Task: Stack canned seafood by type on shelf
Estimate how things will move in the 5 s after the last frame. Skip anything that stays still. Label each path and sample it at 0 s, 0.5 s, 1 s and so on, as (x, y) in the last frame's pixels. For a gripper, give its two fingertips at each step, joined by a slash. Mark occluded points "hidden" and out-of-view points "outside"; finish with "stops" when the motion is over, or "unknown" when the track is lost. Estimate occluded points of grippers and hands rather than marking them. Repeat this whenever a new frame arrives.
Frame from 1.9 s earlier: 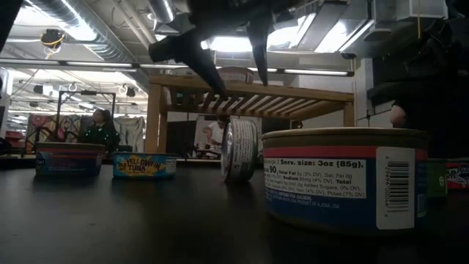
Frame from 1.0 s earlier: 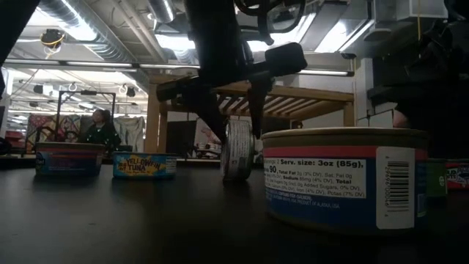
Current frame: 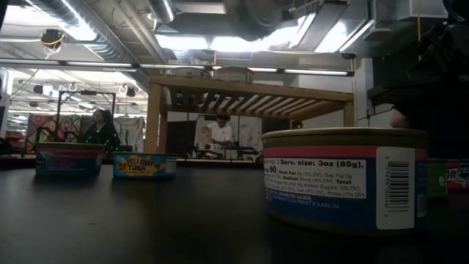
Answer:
white and green labeled can: (251, 15) (195, 18) (198, 47) (191, 53) (191, 54) (191, 56) (192, 61) stops
left gripper: (238, 0)/(262, 3) (189, 1)/(196, 7) (191, 41)/(195, 34) (182, 50)/(188, 41) (181, 51)/(187, 43) (180, 54)/(187, 45) (180, 56)/(188, 49) (183, 50)/(190, 43) (205, 38)/(206, 33) (222, 30)/(219, 26) (222, 30)/(219, 26)

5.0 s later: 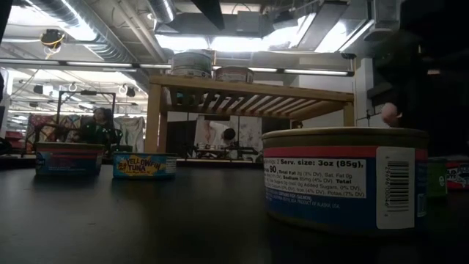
red labeled can: (459, 175) (459, 175) hidden hidden hidden hidden (382, 124) (347, 75) (313, 61) (292, 66) (277, 78)
left gripper: (222, 30)/(219, 26) (222, 30)/(219, 26) (222, 30)/(219, 26) (222, 30)/(219, 26) (222, 30)/(219, 26) (220, 24)/(217, 21) (210, 12)/(213, 9) outside outside outside outside
right gripper: outside (449, 141)/(468, 143) (439, 162)/(467, 169) (435, 168)/(464, 177) (435, 166)/(462, 174) (432, 158)/(456, 164) (392, 114)/(409, 116) (356, 62)/(371, 59) (321, 50)/(332, 47) (299, 57)/(305, 56) (280, 74)/(285, 76)

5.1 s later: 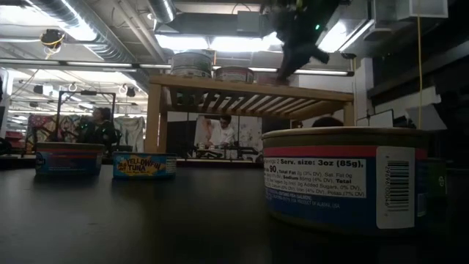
left gripper: outside outside outside outside outside outside (158, 59)/(163, 57) (136, 114)/(152, 117) (132, 135)/(147, 133) (129, 157)/(143, 150) (136, 155)/(148, 147)
right gripper: (276, 77)/(281, 79) (273, 87)/(279, 88) (270, 87)/(278, 89) (270, 86)/(279, 89) (270, 73)/(278, 80) (277, 56)/(284, 63) (281, 43)/(290, 48) (291, 35)/(308, 33) stops

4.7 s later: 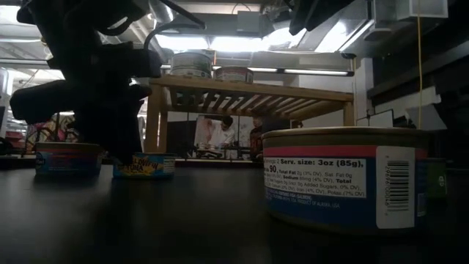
blue yellowfin tuna can: (144, 166) (154, 154) (165, 143) (176, 131) (204, 78) (224, 25) (234, 8) (225, 25) (208, 48) (193, 60) hidden
left gripper: (128, 165)/(141, 157) (142, 148)/(152, 141) (156, 131)/(163, 125) (170, 114)/(174, 109) (197, 51)/(196, 50) (215, 0)/(211, 1) outside (224, 10)/(220, 11) (207, 36)/(206, 36) (186, 57)/(190, 55) (177, 68)/(183, 65)
right gripper: (292, 35)/(309, 33) (292, 35)/(309, 33) (292, 35)/(309, 33) (292, 35)/(309, 33) (301, 36)/(316, 35) (311, 19)/(324, 18) (315, 15)/(328, 15) stops

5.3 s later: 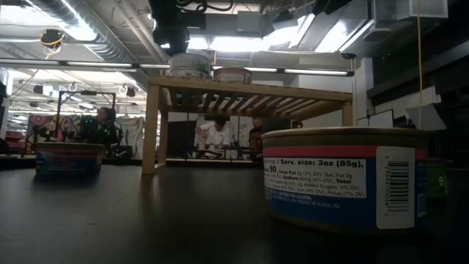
green labeled can: (412, 179) (412, 179) (412, 179) (412, 179) (412, 179) (412, 179) (412, 179) (412, 179) (410, 179) (408, 179) (402, 179)
left gripper: (175, 70)/(182, 67) (174, 70)/(182, 67) (170, 66)/(183, 65) (183, 50)/(193, 48) (196, 34)/(203, 31) (203, 26)/(207, 23) (210, 19)/(215, 15) (210, 12)/(213, 8) outside outside outside
right gripper: (315, 15)/(328, 15) (315, 15)/(328, 15) (315, 15)/(328, 14) (317, 10)/(330, 9) (320, 6)/(333, 4) (341, 19)/(355, 28) (384, 56)/(407, 66) (410, 136)/(428, 147) (400, 149)/(419, 159) (390, 163)/(411, 171) (385, 169)/(411, 176)

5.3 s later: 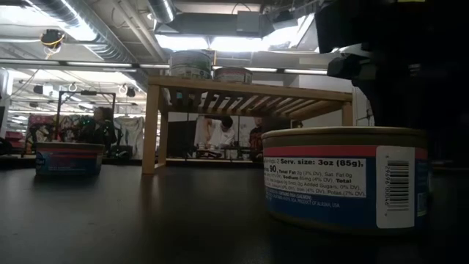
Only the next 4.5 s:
green labeled can: (396, 179) hidden hidden (363, 124) (348, 84) (314, 51) (303, 62) (295, 73) (300, 85) (298, 89)
right gripper: (385, 170)/(415, 176) (388, 169)/(419, 175) (383, 152)/(404, 154) (374, 118)/(393, 117) (358, 68)/(371, 64) (320, 33)/(328, 28) (307, 48)/(312, 46) (298, 64)/(301, 64) (300, 77)/(303, 80) (296, 84)/(298, 86)

